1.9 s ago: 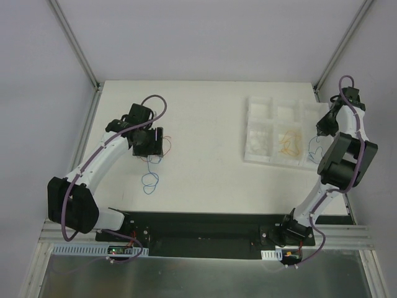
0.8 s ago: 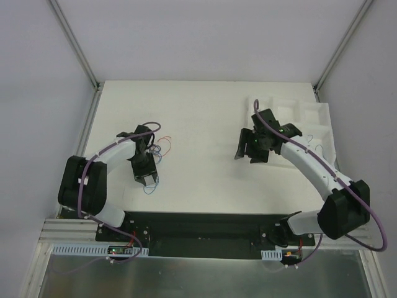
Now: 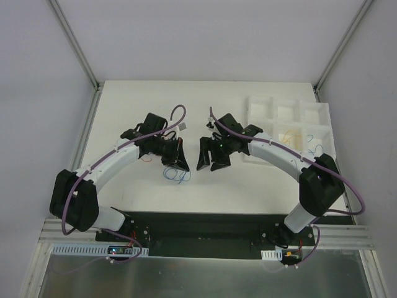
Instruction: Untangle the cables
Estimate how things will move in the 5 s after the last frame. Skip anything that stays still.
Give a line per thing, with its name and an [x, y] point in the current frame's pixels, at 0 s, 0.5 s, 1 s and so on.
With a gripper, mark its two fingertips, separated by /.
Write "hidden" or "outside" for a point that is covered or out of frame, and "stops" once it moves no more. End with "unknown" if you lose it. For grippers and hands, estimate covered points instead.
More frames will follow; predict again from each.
long blue cable: [177, 174] [179, 174] [183, 173] [187, 171] [203, 164] [248, 135] [291, 109] [313, 129] [314, 127] [323, 119] [316, 132]
robot's left gripper: [189, 169]/[190, 169] [193, 165]/[194, 165] [194, 165]/[194, 165] [195, 162]/[195, 162] [179, 147]/[180, 147] [173, 150]/[179, 150] [172, 151]/[185, 155] [169, 153]/[182, 159] [172, 151]/[184, 156] stops
robot's right gripper: [198, 169]/[211, 170] [192, 169]/[204, 171] [196, 166]/[208, 169] [191, 169]/[197, 171] [218, 162]/[218, 162] [251, 118]/[251, 118] [310, 96]/[310, 96] [328, 124]/[328, 124] [343, 106]/[343, 106] [341, 120]/[341, 120] [329, 135]/[329, 135]

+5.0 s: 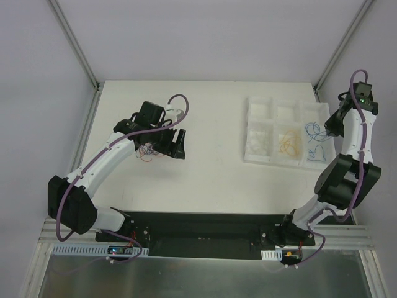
long blue cable: [316, 132] [314, 138] [316, 145] [315, 147] hidden [315, 148] stops
red cable: [158, 149] [158, 149] [158, 149] [158, 149] [158, 149] [164, 157] [174, 172] [184, 187] [187, 185] [187, 171] [266, 125]
dark purple cable: [150, 151] [150, 151] [150, 151] [150, 151] [150, 151] [155, 158] [165, 169] [175, 181] [176, 178] [163, 173] [161, 172]
robot's left gripper: [172, 151]/[185, 157] [171, 152]/[184, 157] [170, 153]/[183, 158] [152, 152]/[167, 152] [135, 163]/[153, 157] [142, 155]/[154, 152] [164, 181]/[165, 181] [174, 186]/[175, 186] [178, 182]/[179, 182] [162, 178]/[163, 178] [151, 177]/[160, 176]
robot's right gripper: [330, 134]/[330, 134] [318, 147]/[318, 147] [326, 145]/[326, 145] [318, 135]/[326, 141] [265, 143]/[277, 148] [215, 177]/[227, 177] [206, 180]/[217, 180] [193, 175]/[203, 175] [193, 185]/[196, 186] [211, 170]/[211, 170] [272, 116]/[272, 116]

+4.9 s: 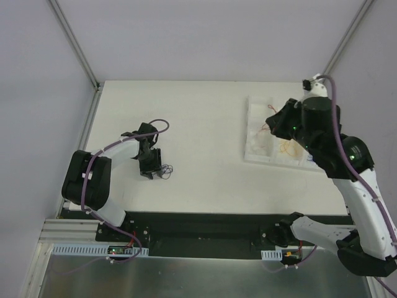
red cable: [266, 125] [269, 120] [280, 103] [278, 101] [271, 103] [261, 113] stops
dark purple cable: [161, 172] [161, 172] [161, 172] [161, 172] [161, 172] [161, 172] [161, 172] [164, 172] [184, 169] [193, 171] [203, 172]
robot's left gripper: [152, 177]/[160, 176] [152, 172]/[169, 169] [155, 167]/[170, 165] [157, 167]/[172, 165] [157, 167]/[172, 165] [155, 165]/[171, 163] [151, 169]/[166, 167] [159, 174]/[160, 174] [179, 173]/[180, 173] [183, 176]/[184, 176] [184, 174]/[185, 174]
robot's right gripper: [268, 119]/[268, 119] [291, 98]/[291, 98] [290, 85]/[290, 85] [294, 71]/[294, 71] [280, 87]/[280, 87] [261, 113]/[262, 113] [261, 111]/[269, 116] [232, 162]/[243, 164] [206, 171]/[215, 172] [196, 168]/[202, 168] [206, 169]/[206, 169]

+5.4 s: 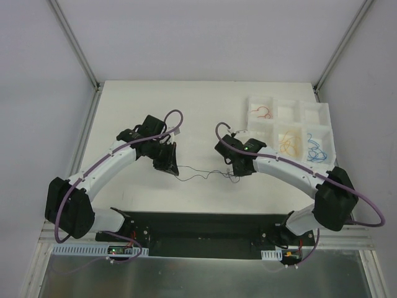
dark purple cable: [211, 174] [180, 170] [160, 169] [182, 174] [183, 162] [188, 149] [175, 144] [179, 171] [181, 182] stops
robot's left gripper: [178, 173]/[178, 173] [164, 155]/[164, 155] [164, 165]/[165, 165] [174, 164]/[175, 164] [176, 156]/[177, 156] [176, 129]/[177, 129] [163, 109]/[164, 109] [170, 169]/[177, 167] [155, 172]/[171, 171] [148, 169]/[165, 168] [148, 170]/[165, 169]
robot's right gripper: [245, 171]/[245, 171] [267, 170]/[270, 171] [240, 176]/[255, 177] [182, 171]/[194, 166] [180, 165]/[191, 162] [210, 155]/[217, 155] [228, 158]/[237, 158] [220, 160]/[230, 159] [182, 170]/[197, 168] [180, 178]/[196, 174] [178, 178]/[189, 174]

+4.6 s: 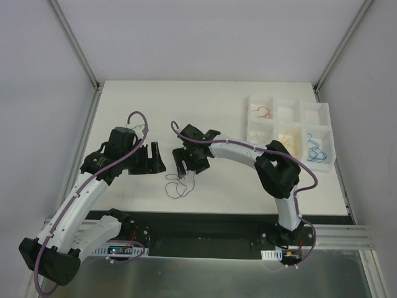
dark purple cable: [180, 184] [179, 182] [190, 177] [230, 131] [268, 104] [286, 106] [292, 110] [288, 114] stops
robot's left gripper: [148, 169]/[165, 169] [148, 170]/[165, 170] [148, 171]/[165, 170] [149, 172]/[166, 171] [148, 172]/[169, 170] [157, 157]/[177, 156] [162, 153]/[181, 151] [162, 161]/[181, 159] [159, 169]/[178, 166] [156, 173]/[175, 171] [158, 176]/[176, 173]
robot's right gripper: [180, 177]/[196, 173] [180, 176]/[189, 173] [201, 168]/[201, 168] [239, 110]/[239, 110] [284, 58]/[284, 58] [306, 69]/[306, 69] [300, 95]/[300, 95] [292, 105]/[292, 105] [287, 111]/[291, 113] [283, 116]/[298, 121] [287, 115]/[300, 121]

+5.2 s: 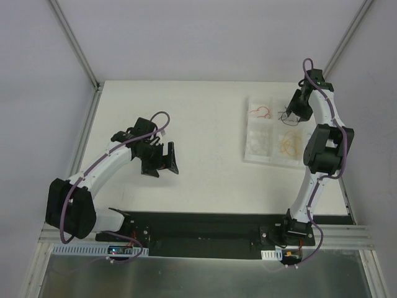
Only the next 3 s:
robot's left gripper: [159, 175]/[178, 172] [167, 162]/[185, 158] [167, 154]/[185, 150] [166, 162]/[183, 158] [168, 155]/[186, 150] [164, 156]/[182, 152] [161, 173]/[178, 169]
robot's right gripper: [289, 117]/[299, 121] [291, 114]/[291, 114] [291, 115]/[299, 118] [298, 121]/[299, 121] [300, 110]/[300, 111] [295, 110]/[304, 114] [247, 159]/[262, 159]

